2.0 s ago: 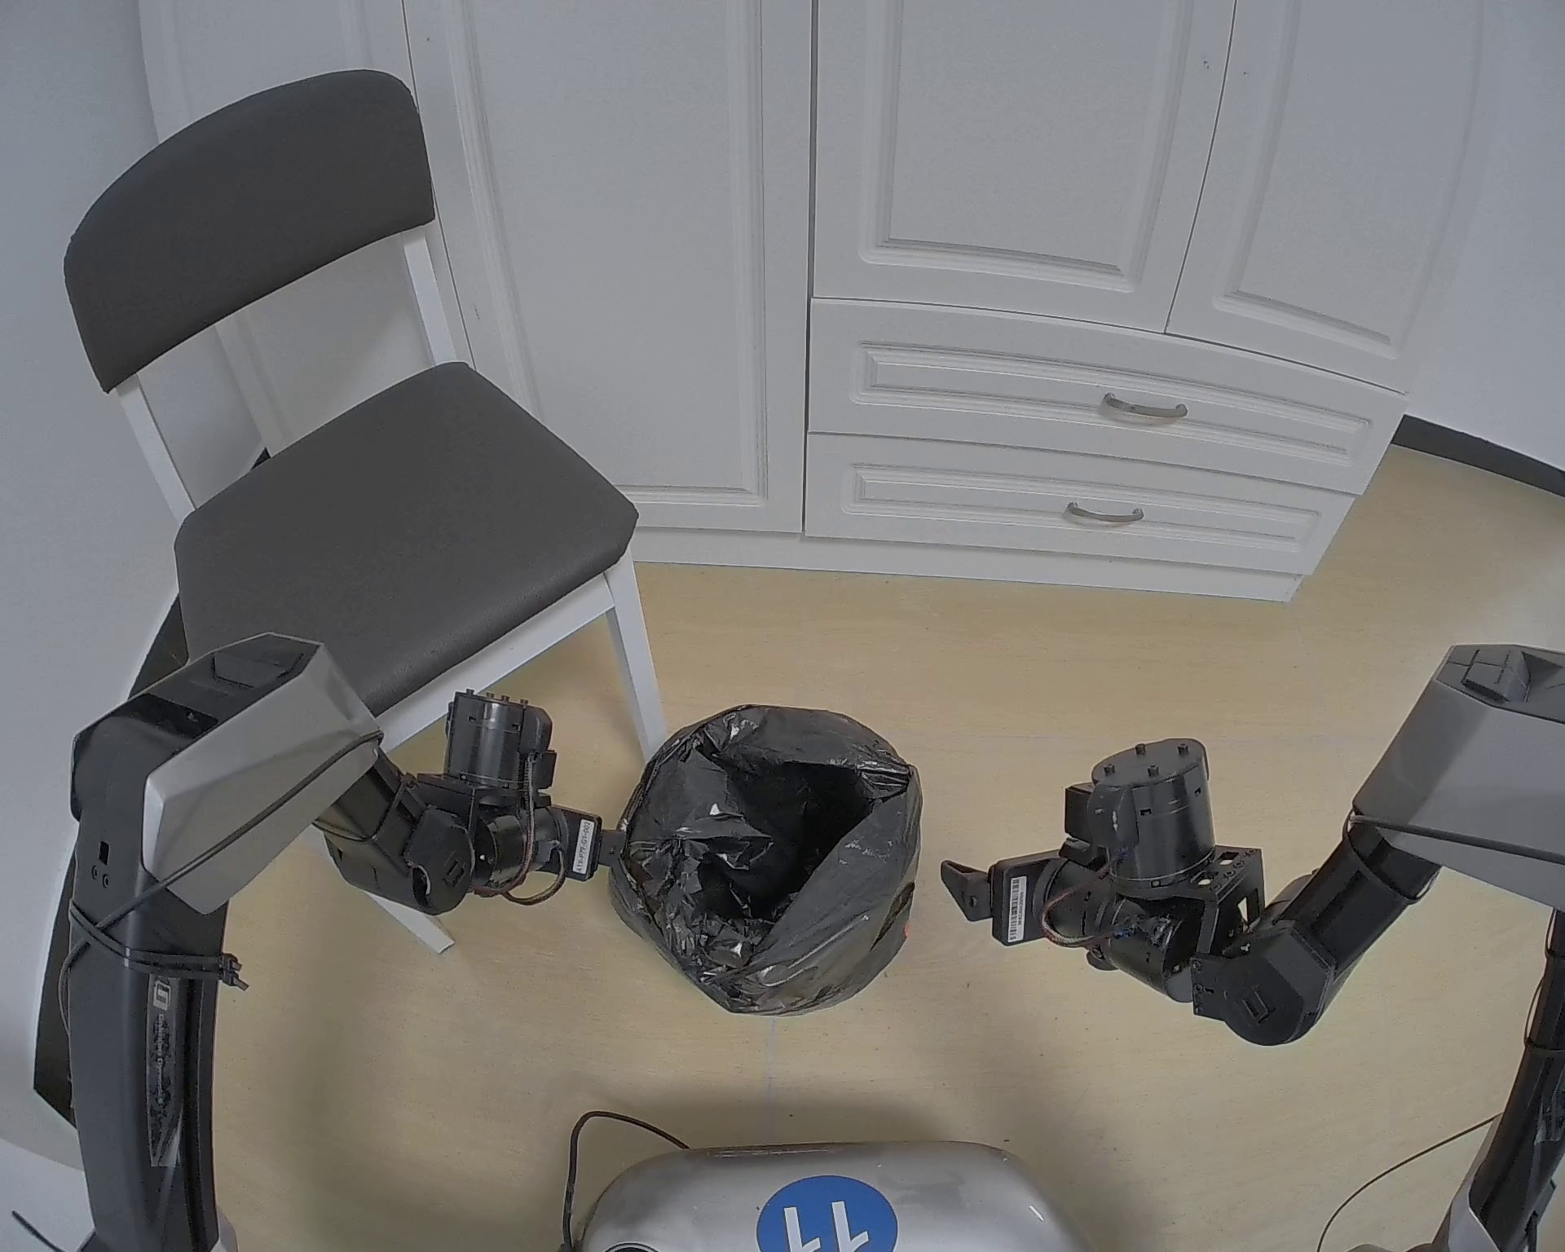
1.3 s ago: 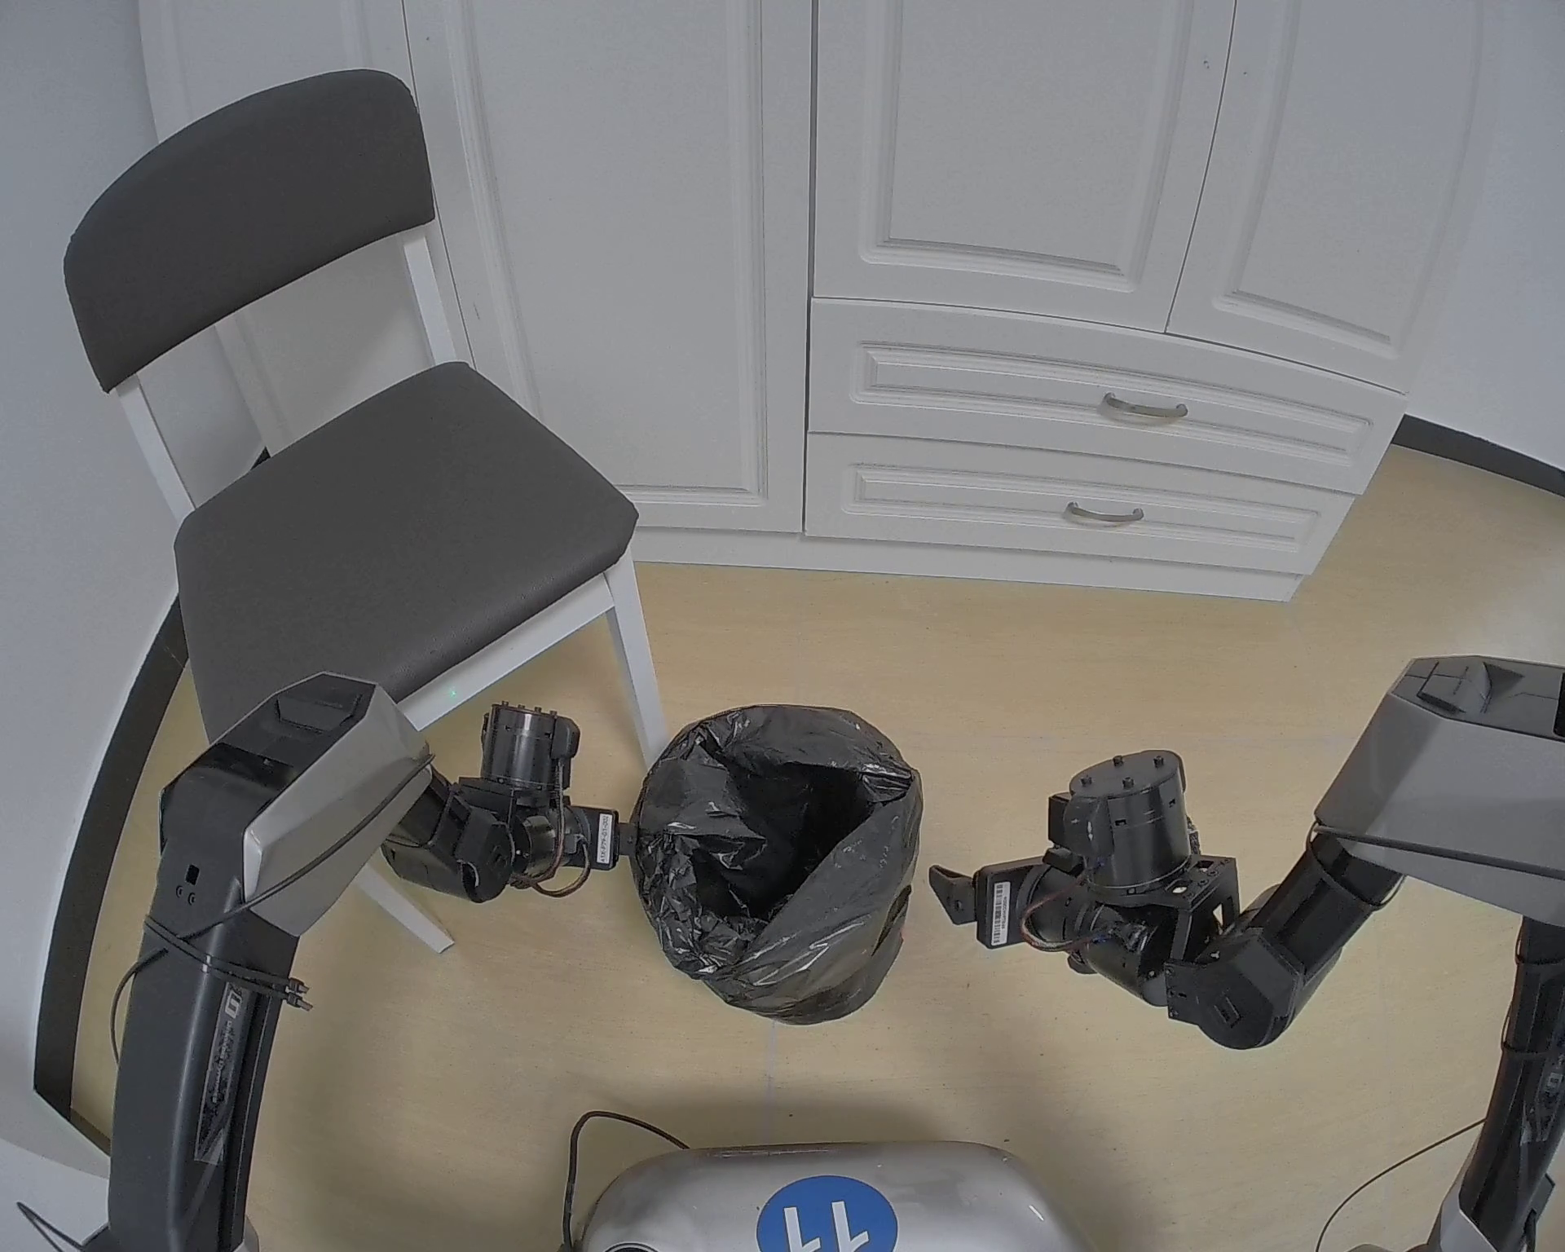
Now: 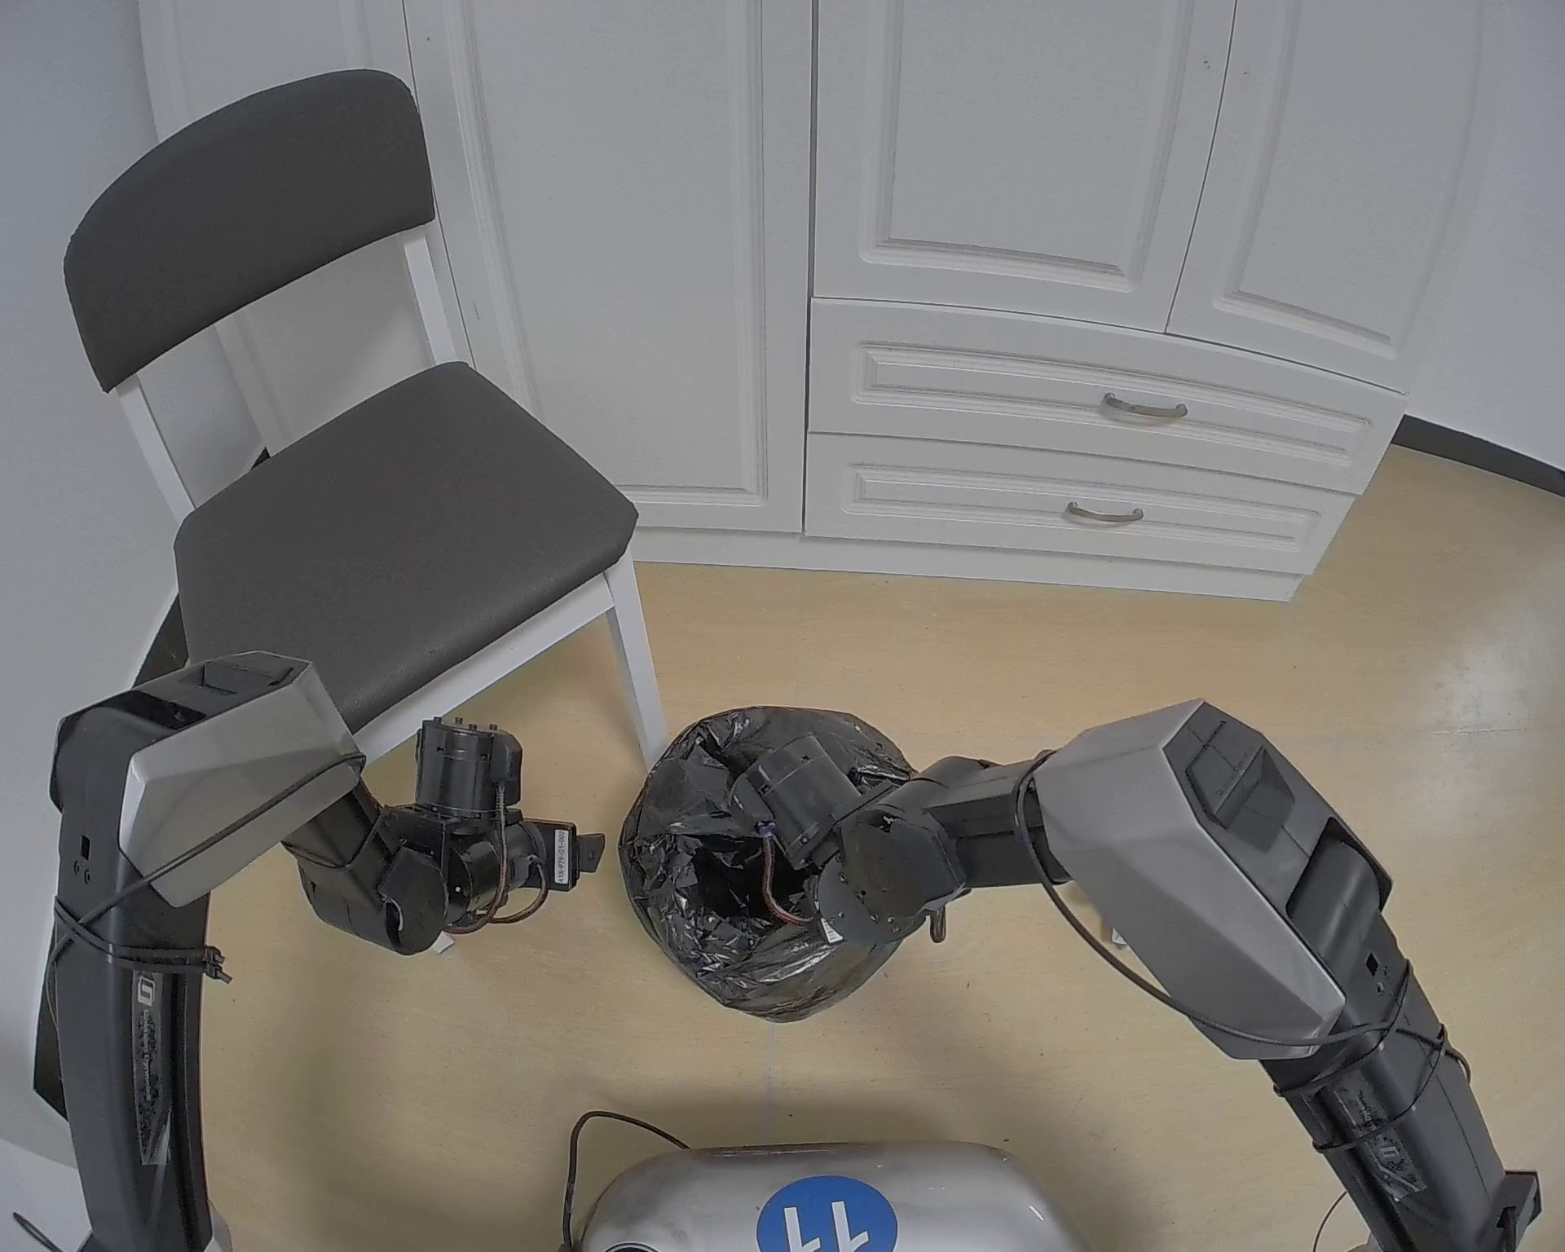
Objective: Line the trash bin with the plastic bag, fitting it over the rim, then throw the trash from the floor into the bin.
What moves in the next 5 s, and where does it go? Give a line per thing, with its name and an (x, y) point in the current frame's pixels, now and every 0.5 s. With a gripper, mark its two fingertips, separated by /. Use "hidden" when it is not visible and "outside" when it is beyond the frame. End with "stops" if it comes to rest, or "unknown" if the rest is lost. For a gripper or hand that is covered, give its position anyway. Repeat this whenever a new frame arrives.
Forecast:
robot's right gripper: (843, 903)/(954, 860) (897, 921)/(1014, 876) (829, 844)/(945, 811) (858, 860)/(967, 824) (928, 882)/(1040, 838) (905, 919)/(1014, 887) (902, 922)/(1010, 898) (923, 885)/(1044, 859) (868, 784)/(989, 779) (862, 775)/(973, 785) (887, 728)/(994, 748)

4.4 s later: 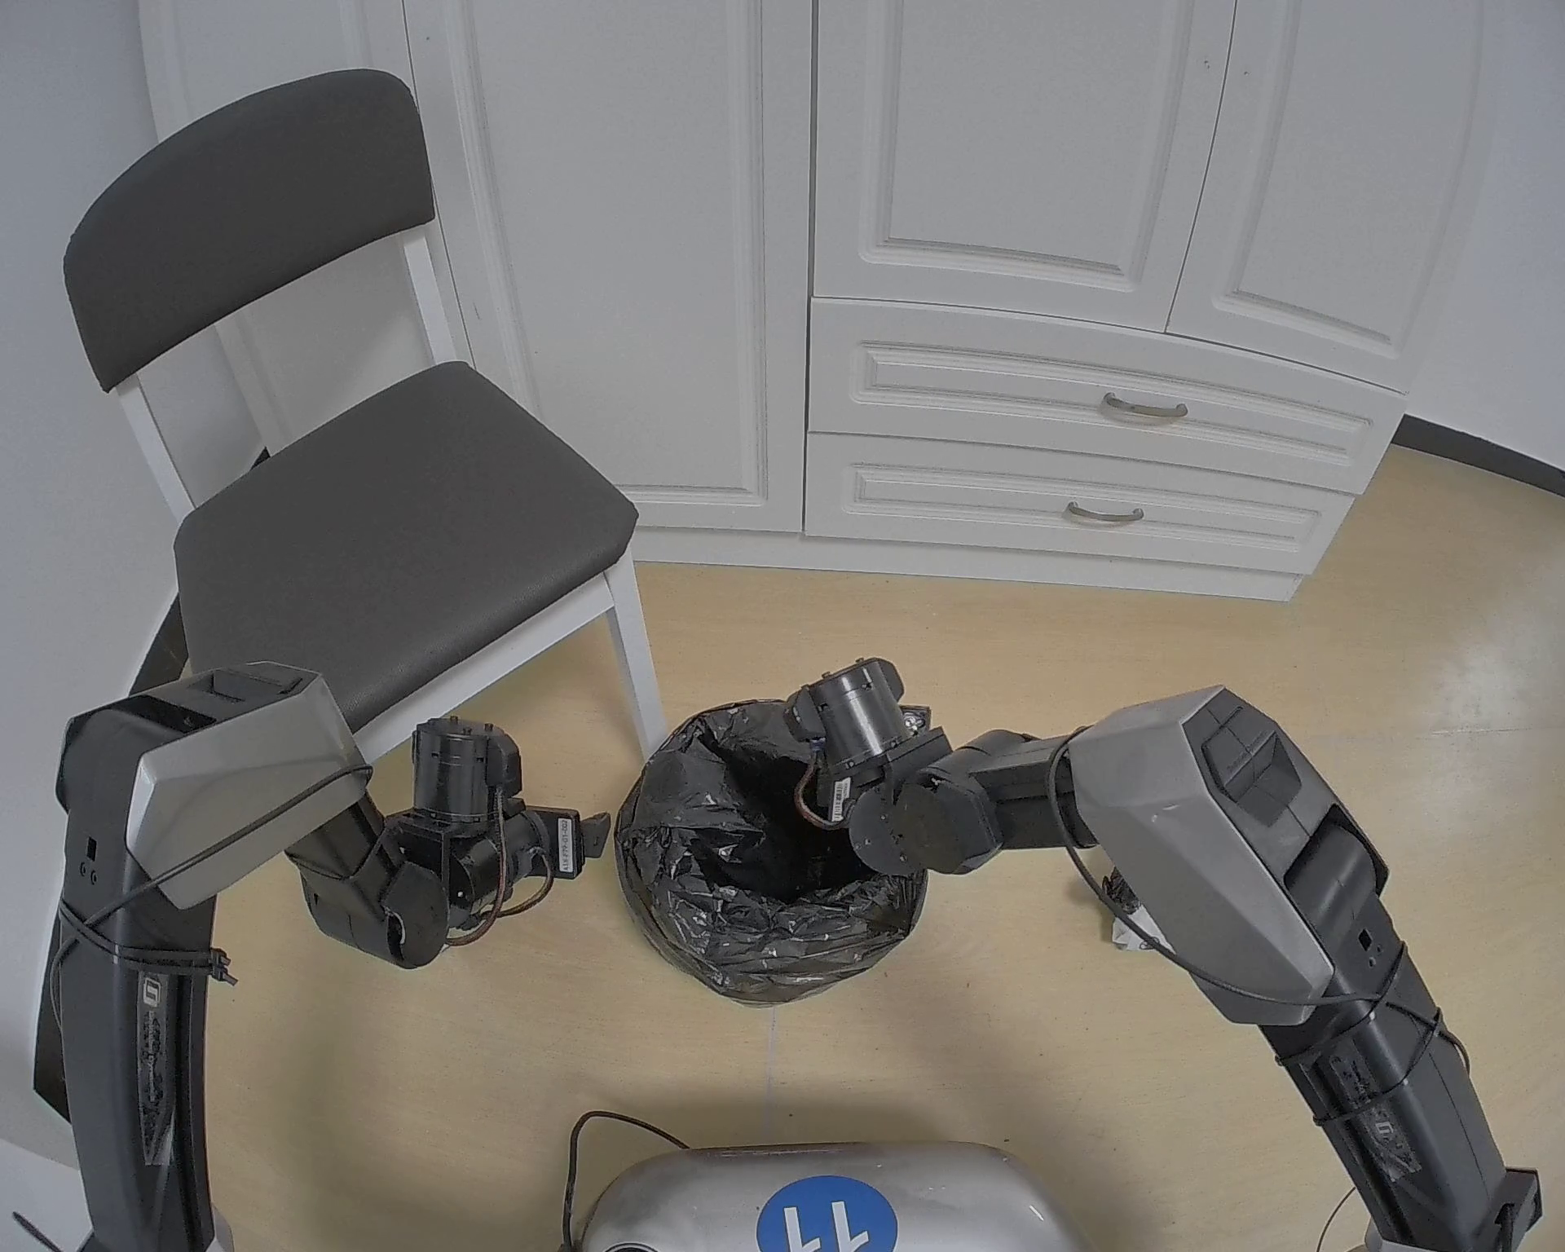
robot's left gripper: (500, 808)/(603, 817) (500, 807)/(602, 815) (500, 807)/(603, 815) (500, 808)/(602, 817) (497, 807)/(599, 815) (497, 808)/(599, 816) (500, 811)/(603, 819) (505, 815)/(608, 825) (567, 827)/(675, 841) (634, 854)/(746, 857) (579, 879)/(691, 891)
robot's right gripper: (852, 777)/(964, 785) (886, 727)/(993, 747) (902, 704)/(1008, 729) (919, 794)/(1031, 804) (918, 777)/(1026, 792) (922, 783)/(1025, 799) (937, 797)/(1034, 815) (971, 798)/(1072, 816) (1005, 804)/(1113, 821) (1033, 806)/(1142, 816) (1059, 811)/(1167, 818)

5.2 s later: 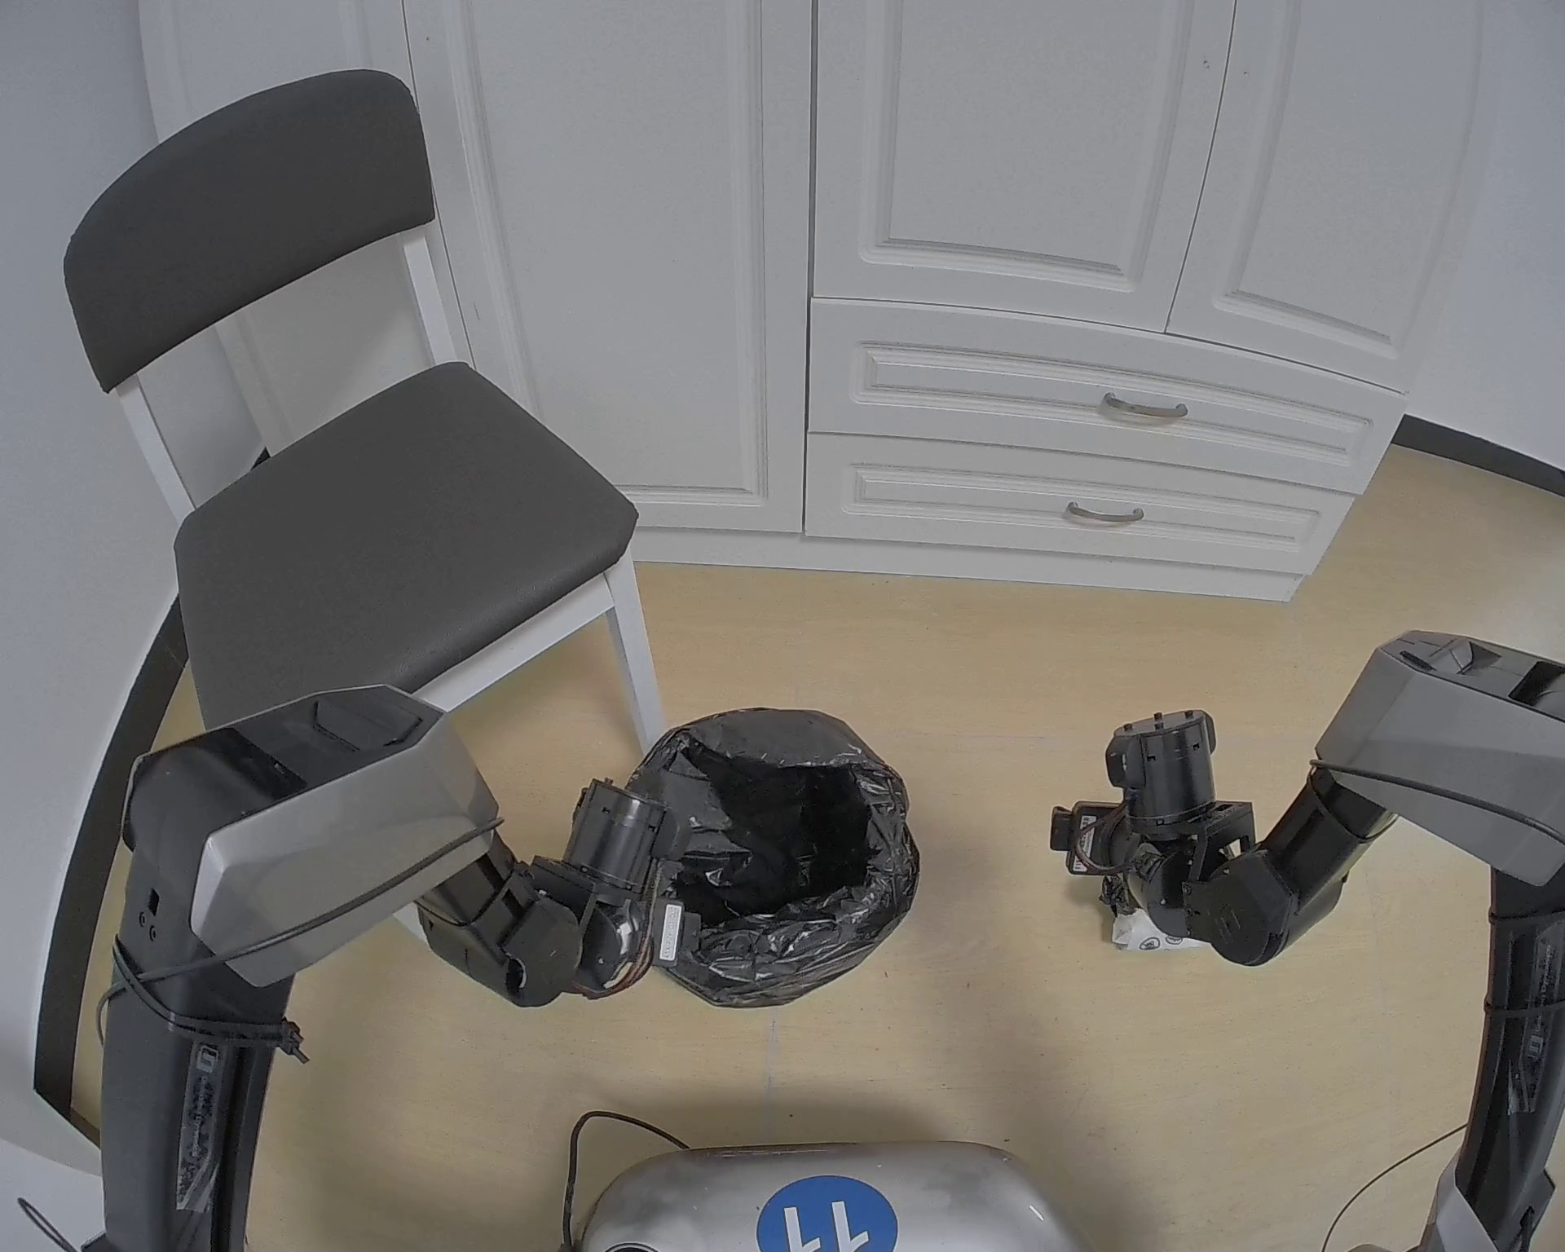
robot's left gripper: (569, 899)/(680, 918) (582, 856)/(696, 870) (611, 812)/(718, 815) (566, 808)/(668, 807) (568, 801)/(674, 804) (575, 767)/(693, 783) (578, 690)/(709, 714) (550, 644)/(687, 665) (544, 637)/(682, 654) (543, 631)/(681, 646) (537, 626)/(675, 640)
robot's right gripper: (1066, 812)/(1174, 817) (1078, 822)/(1185, 823) (1076, 819)/(1182, 821) (1085, 827)/(1188, 830) (1091, 832)/(1194, 831) (1121, 806)/(1227, 788) (1206, 833)/(1307, 799) (1214, 819)/(1312, 810) (1177, 816)/(1265, 831) (1139, 807)/(1216, 838) (1140, 825)/(1212, 856)

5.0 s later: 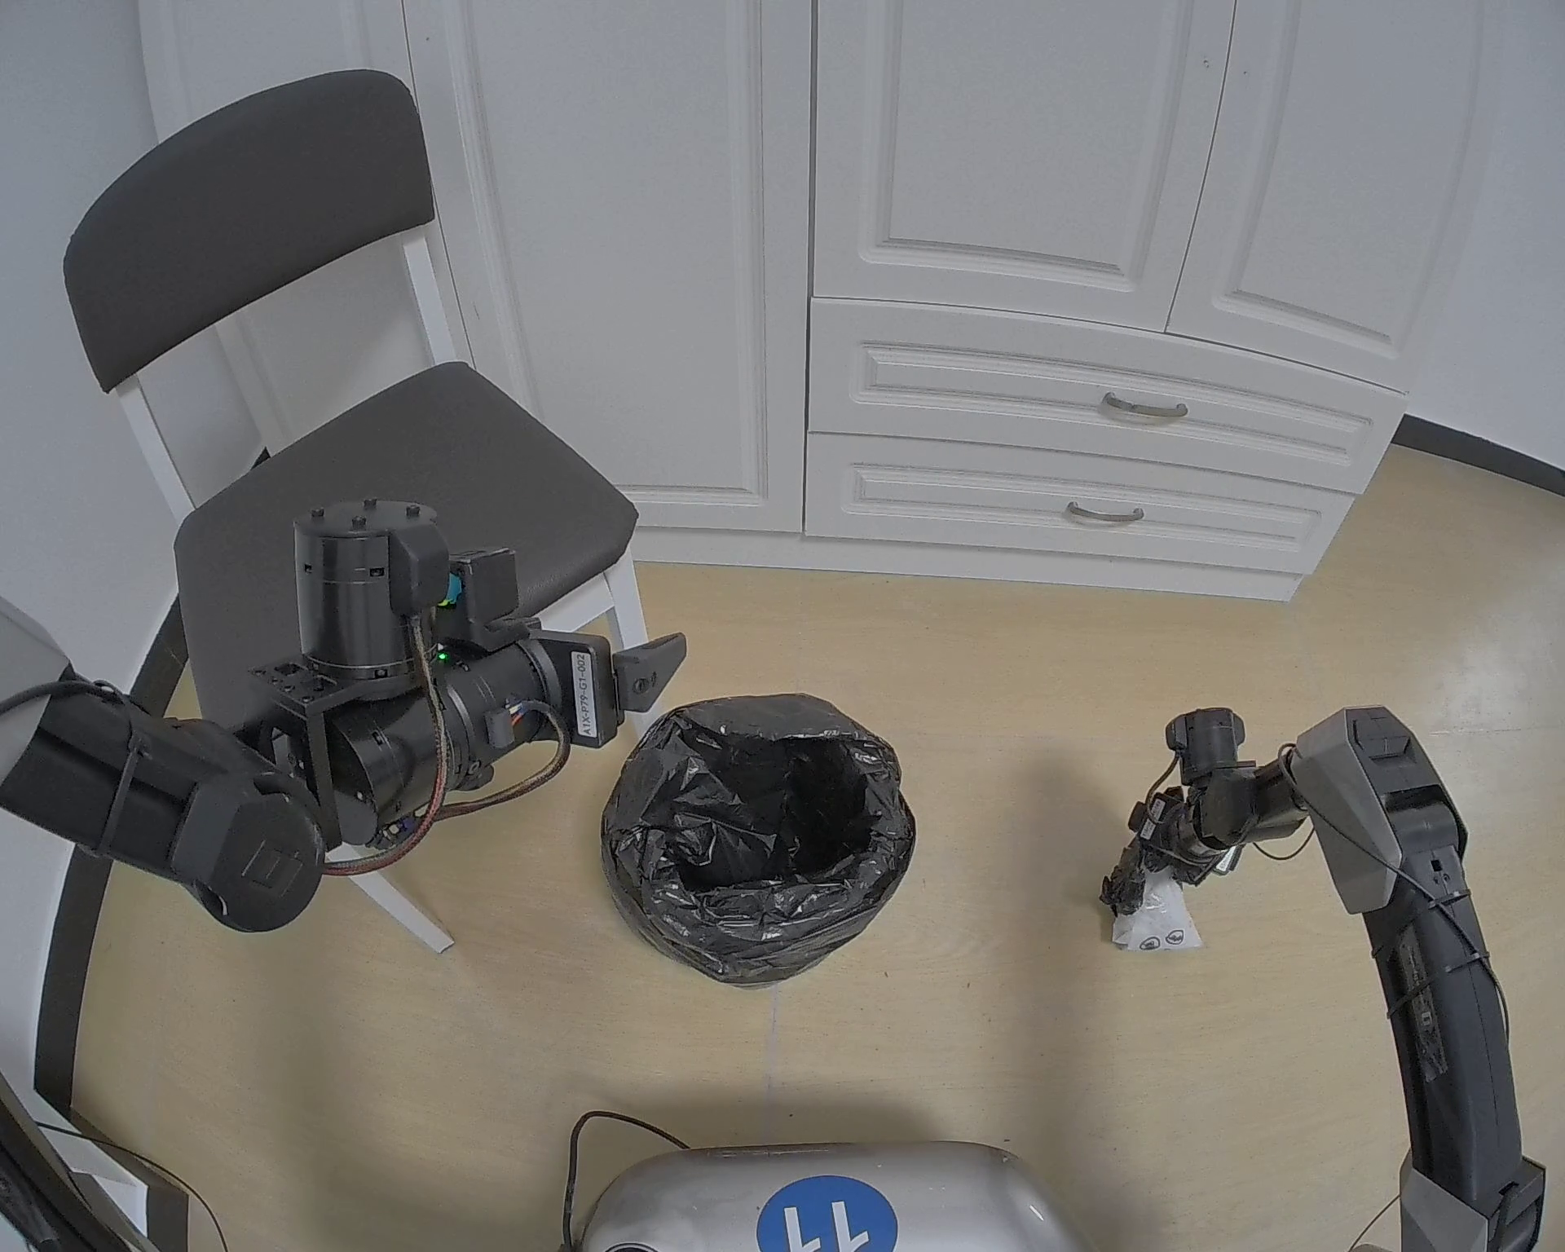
crumpled black and white trash: (1154, 878) (1154, 880) (1206, 895) (1289, 864) (1316, 794) (1223, 722) (961, 745) (774, 749) (778, 789) (782, 828) (782, 834)
robot's left gripper: (537, 626)/(675, 640) (537, 625)/(674, 638) (527, 621)/(665, 634) (505, 597)/(647, 609) (490, 581)/(634, 594) (470, 554)/(616, 563) (433, 512)/(578, 512) (387, 473)/(527, 464) (367, 463)/(503, 449) stops
robot's right gripper: (1140, 827)/(1211, 858) (1139, 843)/(1207, 872) (1195, 871)/(1201, 873) (1264, 852)/(1271, 851) (1325, 789)/(1334, 784) (1236, 701)/(1247, 693) (924, 715)/(938, 712) (757, 751)/(768, 753) (770, 785)/(779, 787) (780, 823)/(788, 825) (777, 817)/(785, 819)

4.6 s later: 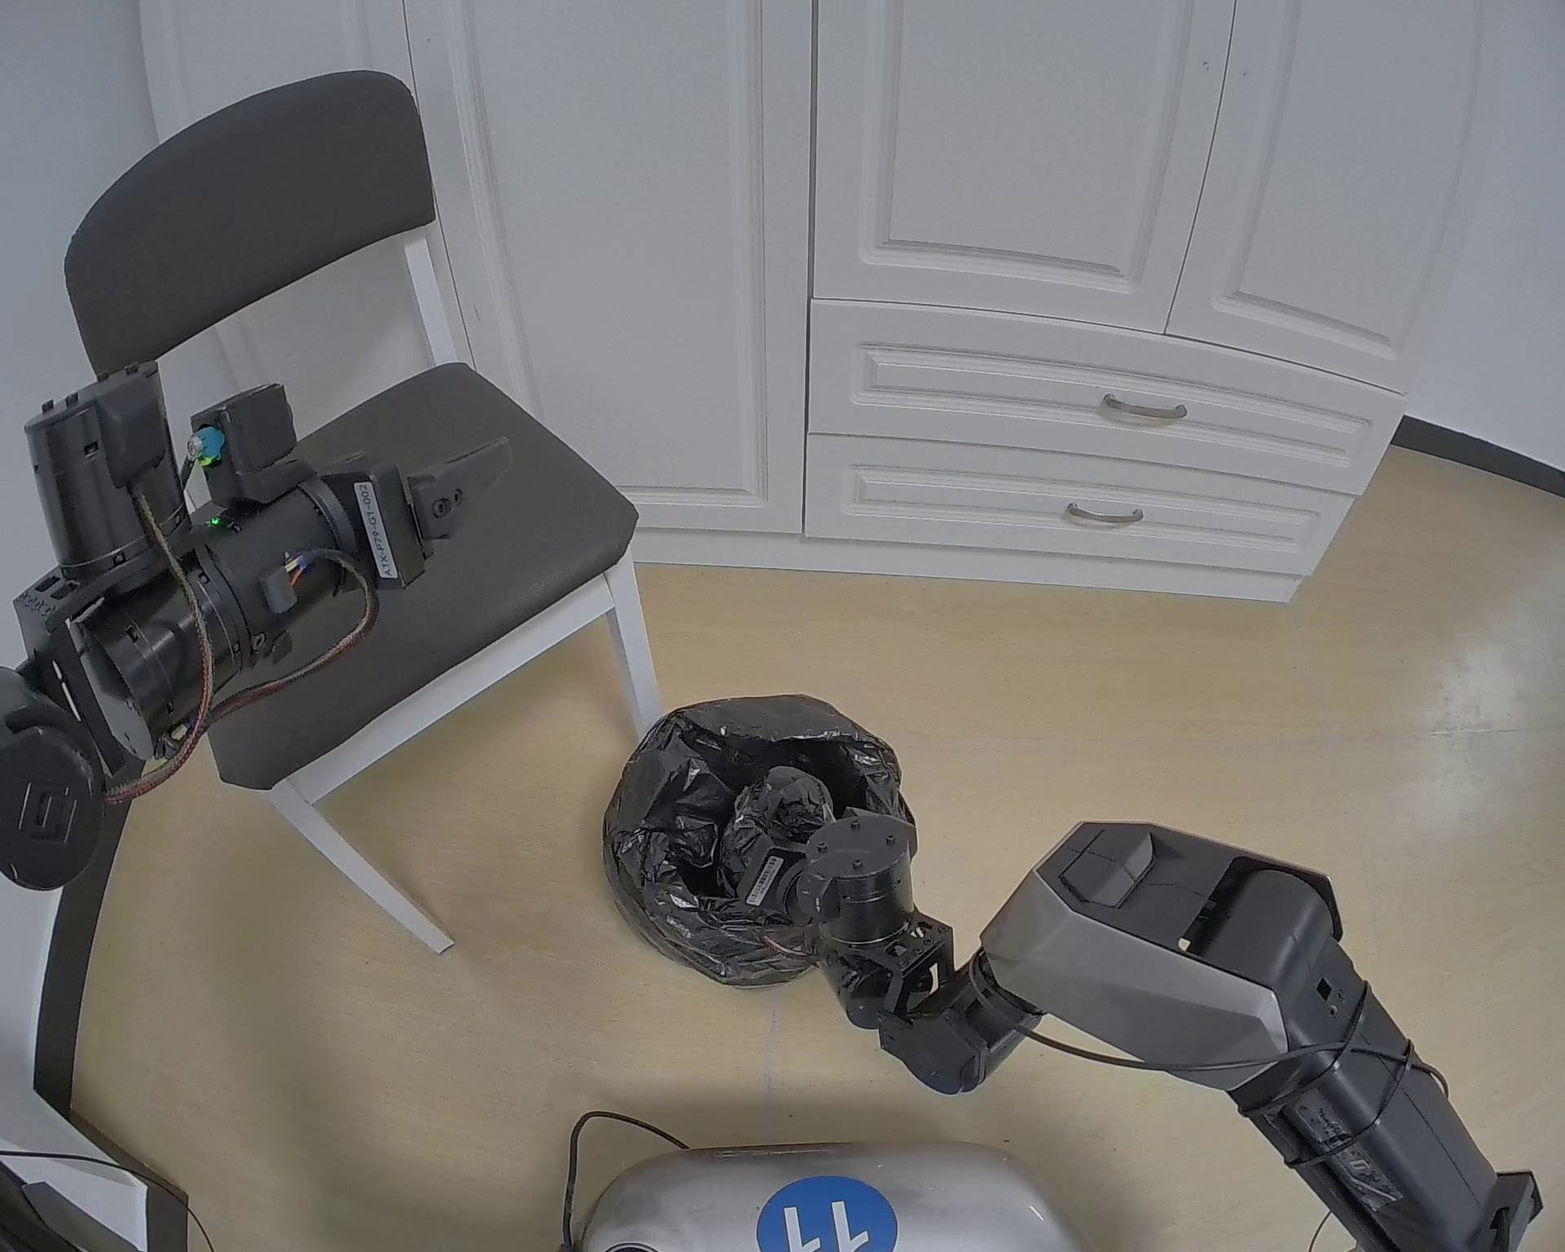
robot's left gripper: (362, 462)/(498, 447) (362, 462)/(498, 447) (360, 461)/(496, 446) (364, 470)/(500, 457) (349, 536)/(485, 542) (159, 610)/(281, 613) (6, 662)/(94, 639) outside outside outside outside/(58, 1013)
robot's right gripper: (779, 824)/(788, 826) (776, 810)/(784, 812) (726, 802)/(827, 826) (757, 761)/(866, 781) (1042, 766)/(1157, 734) (1337, 786)/(1446, 758) (1505, 774)/outside outside outside outside outside

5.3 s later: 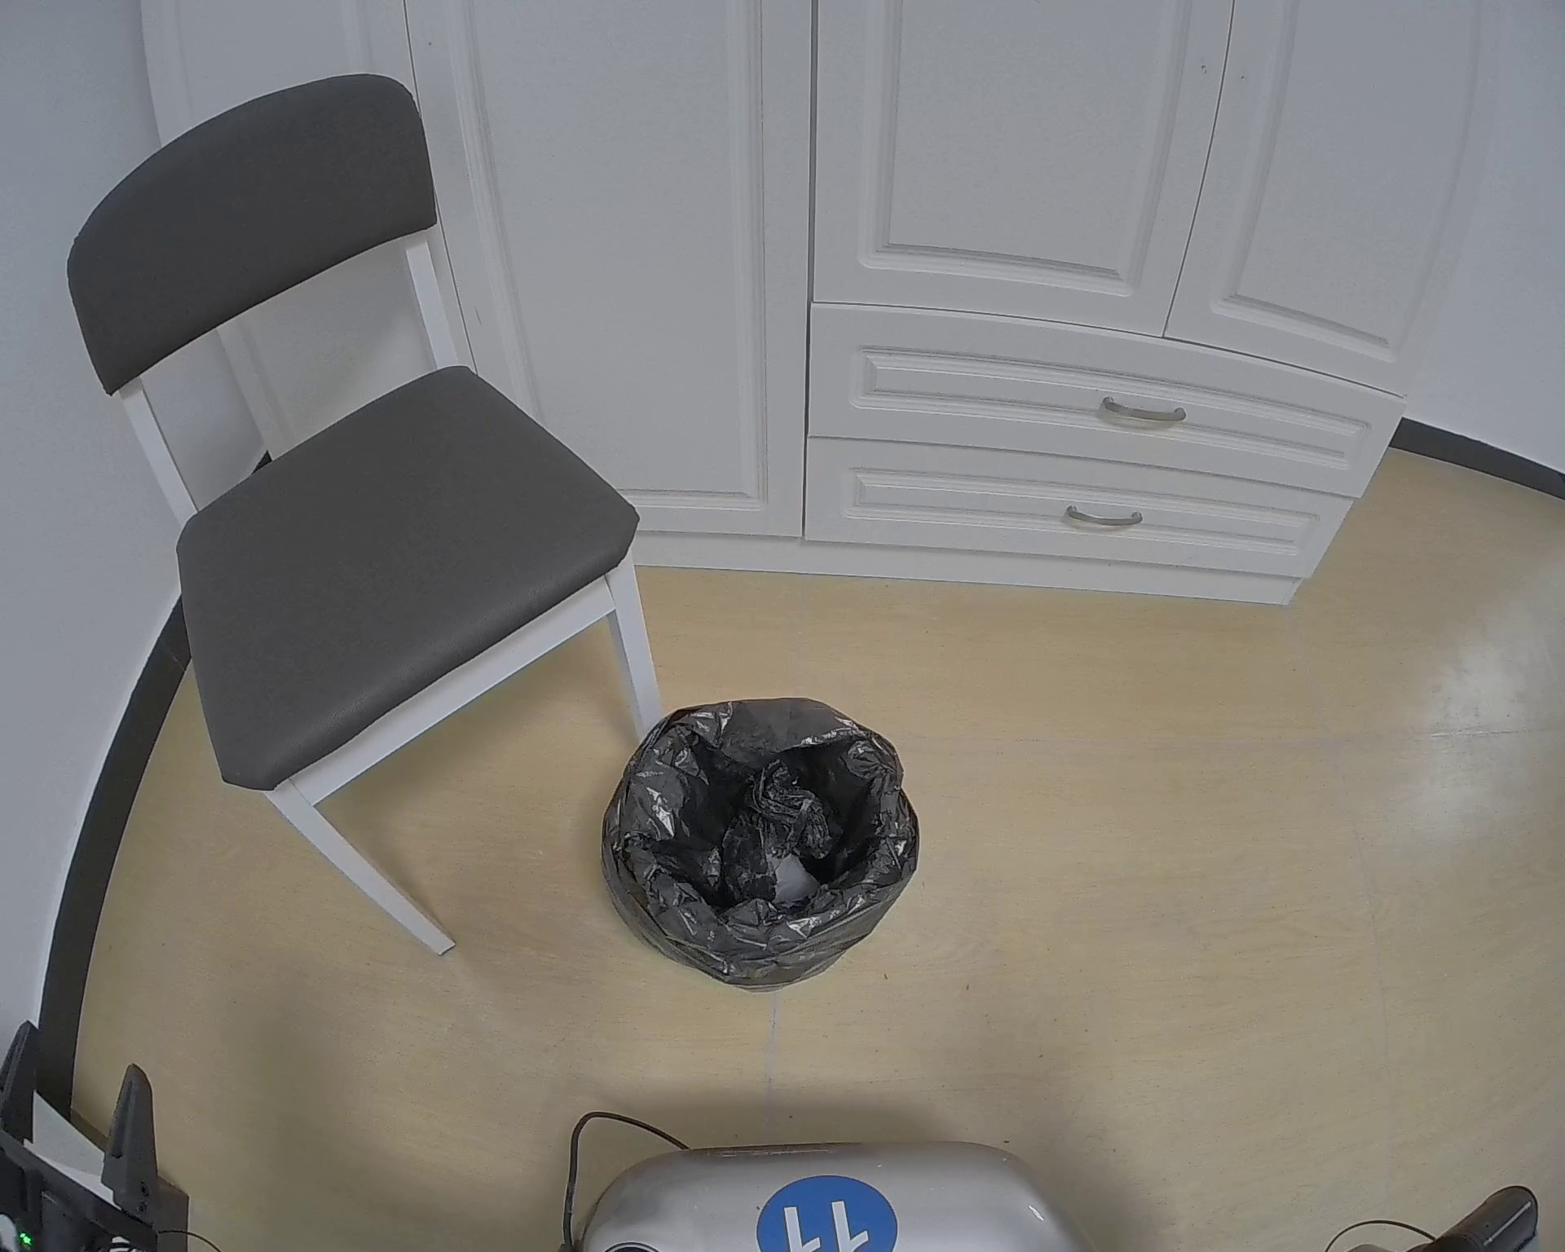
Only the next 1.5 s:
robot's left gripper: (35, 1029)/(136, 1069) (60, 1044)/(172, 1099) (76, 1051)/(192, 1116) (76, 1052)/(192, 1115)
robot's right gripper: outside outside (1456, 1067)/(1541, 1009) (1458, 1065)/(1540, 1009)

